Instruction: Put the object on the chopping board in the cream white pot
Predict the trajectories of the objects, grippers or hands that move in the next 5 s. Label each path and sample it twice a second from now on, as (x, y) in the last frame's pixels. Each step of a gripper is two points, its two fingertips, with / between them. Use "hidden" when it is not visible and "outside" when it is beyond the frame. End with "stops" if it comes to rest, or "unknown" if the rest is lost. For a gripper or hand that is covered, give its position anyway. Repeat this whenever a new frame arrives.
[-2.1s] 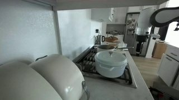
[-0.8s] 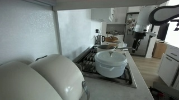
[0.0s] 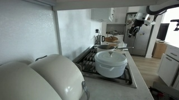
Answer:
gripper: (133, 36)/(129, 37) (131, 32)/(126, 33) (129, 32)/(123, 33) (128, 34)/(122, 34) (125, 36)/(120, 36) (126, 38)/(120, 39) (126, 39)/(120, 39) (126, 40)/(120, 40) (123, 41)/(118, 42) (122, 42)/(117, 43) (121, 44)/(116, 44)

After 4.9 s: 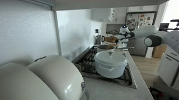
small brownish piece: (114, 44) (114, 44) (114, 44) (114, 44) (114, 44) (114, 44) (114, 44) (114, 44) (114, 44) (116, 42) (119, 40)
gripper: (122, 43)/(117, 44) (120, 44)/(115, 45) (120, 45)/(115, 46) (121, 45)/(116, 46) (121, 46)/(116, 46) (120, 46)/(115, 47) (118, 46)/(116, 47) (117, 47)/(116, 47) (117, 44)/(116, 44) (119, 41)/(118, 42) (120, 40)/(119, 40)

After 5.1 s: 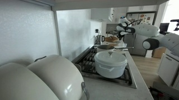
small brownish piece: (119, 40) (121, 39) (121, 37) (120, 35) (119, 34) (117, 33) (115, 35) (114, 37) (113, 39) (110, 41) (108, 41)
gripper: (121, 39)/(120, 40) (122, 39)/(121, 39) (122, 37)/(121, 38) (121, 35)/(120, 35) (120, 34)/(120, 34) (118, 34)/(118, 34) (115, 35)/(115, 35) (114, 37)/(114, 37) (112, 41)/(112, 41) (109, 42)/(110, 42) (107, 41)/(108, 41)

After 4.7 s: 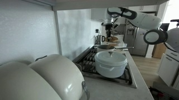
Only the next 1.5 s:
gripper: (108, 41)/(108, 41) (107, 41)/(108, 41) (107, 40)/(108, 40) (105, 37)/(105, 37)

